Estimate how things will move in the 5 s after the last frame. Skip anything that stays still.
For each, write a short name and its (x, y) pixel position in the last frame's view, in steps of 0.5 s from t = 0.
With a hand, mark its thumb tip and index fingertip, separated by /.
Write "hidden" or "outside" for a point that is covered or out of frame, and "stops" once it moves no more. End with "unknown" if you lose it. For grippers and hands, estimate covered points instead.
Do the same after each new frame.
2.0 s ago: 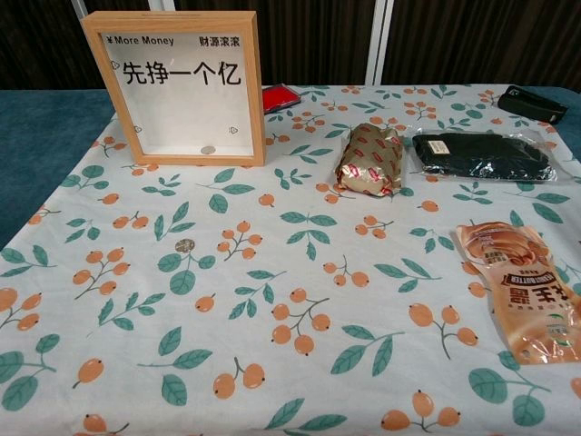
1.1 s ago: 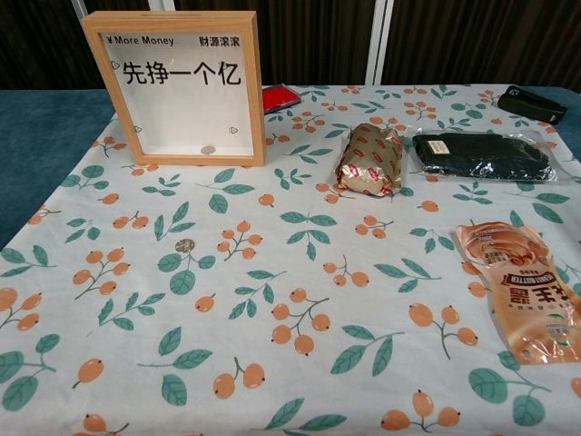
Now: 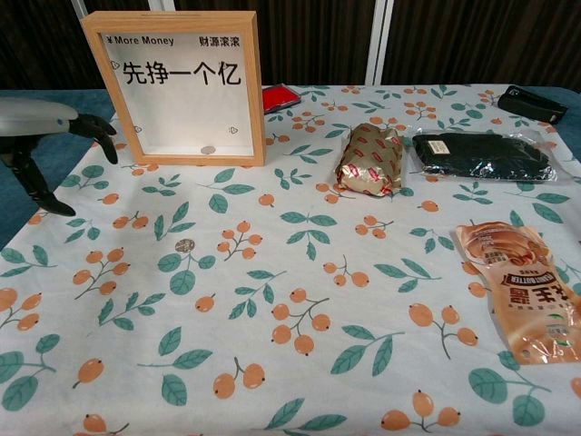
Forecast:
five-fingered robot hand: (73, 213)/(114, 162) (139, 224)/(167, 185) (161, 237)/(186, 201) (175, 247)/(199, 213) (178, 249)/(200, 215) (180, 248)/(202, 214) (182, 250)/(202, 220) (182, 251)/(198, 224) (180, 253)/(194, 227) (180, 253)/(189, 236) (184, 246)/(186, 238)

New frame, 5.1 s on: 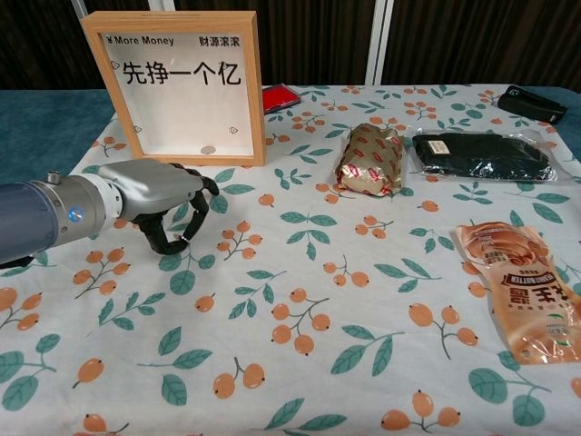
silver coin: (182, 240) (193, 207) (228, 124) (260, 51) hidden hidden hidden hidden (169, 3) (177, 5) (180, 6)
five-fingered robot hand: (184, 244)/(185, 239) (196, 213)/(196, 207) (232, 132)/(231, 124) (263, 59)/(262, 49) outside outside outside outside (170, 7)/(173, 1) (178, 11)/(181, 3) (181, 12)/(185, 5)

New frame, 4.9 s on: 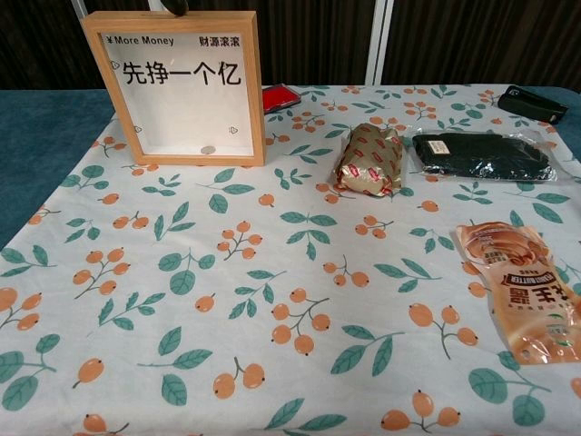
silver coin: (180, 6) (182, 6) (183, 6) (187, 7) (190, 7) (190, 7) (189, 8) (231, 150) stops
five-fingered robot hand: (181, 12)/(184, 5) (182, 13)/(186, 5) (182, 12)/(188, 4) (181, 6)/(192, 4) (177, 0)/(194, 3) (176, 0)/(194, 3) (174, 0)/(192, 2) outside outside outside outside

